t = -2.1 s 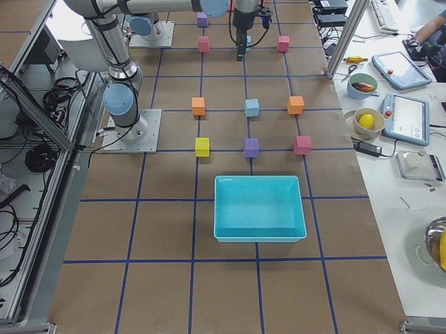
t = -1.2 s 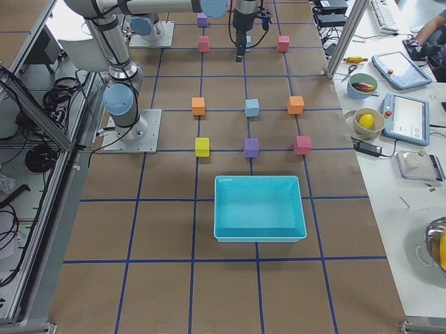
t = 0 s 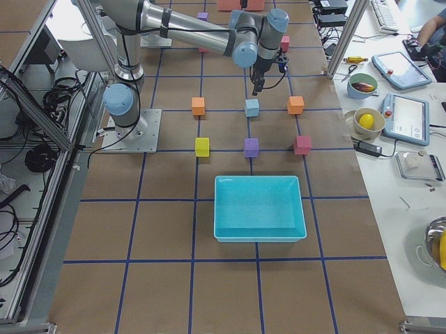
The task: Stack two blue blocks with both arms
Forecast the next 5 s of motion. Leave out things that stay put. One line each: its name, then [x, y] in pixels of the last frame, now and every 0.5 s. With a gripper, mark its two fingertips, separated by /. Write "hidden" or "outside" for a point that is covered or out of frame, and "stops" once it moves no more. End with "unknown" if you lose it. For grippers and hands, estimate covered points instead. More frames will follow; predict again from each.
light blue block: [252, 107] [252, 107] [252, 107] [252, 105] [253, 103] [250, 95] [243, 85] [237, 74] stops
left gripper: [254, 95]/[256, 88] [255, 104]/[255, 96] [255, 112]/[254, 104] [256, 109]/[255, 101] [256, 106]/[256, 99] [252, 98]/[252, 92] [246, 87]/[245, 81] [239, 76]/[239, 70] [239, 74]/[239, 67] [241, 73]/[242, 66] [245, 75]/[245, 68]
right gripper: [245, 25]/[245, 19] [246, 33]/[246, 28] [248, 41]/[248, 36] [247, 43]/[247, 37] [246, 45]/[246, 39] [246, 44]/[246, 39] [247, 42]/[247, 37] [248, 41]/[248, 35] [246, 39]/[246, 33] [244, 39]/[244, 33] [242, 45]/[242, 39]

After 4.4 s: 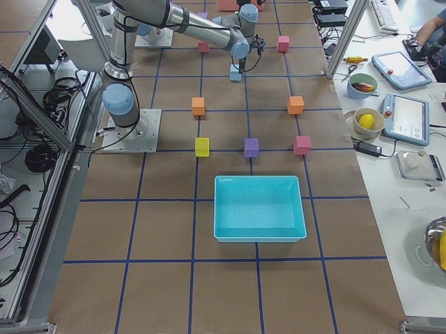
light blue block: hidden hidden [238, 49] [238, 54] [237, 57] [237, 58] [236, 60] stops
left gripper: [240, 73]/[241, 66] [244, 75]/[245, 68] [247, 76]/[248, 69] [246, 69]/[246, 62] [241, 64]/[242, 58] [239, 64]/[240, 57] [238, 66]/[239, 59] [237, 67]/[238, 60] [237, 64]/[237, 57] [236, 61]/[237, 55] [236, 60]/[237, 54]
right gripper: [245, 38]/[245, 32] [242, 44]/[242, 38] [240, 50]/[240, 44] [240, 56]/[240, 51] [240, 59]/[240, 53] [240, 60]/[240, 55] [239, 62]/[239, 56] [239, 63]/[239, 57] [242, 60]/[241, 54] [244, 57]/[243, 51] outside

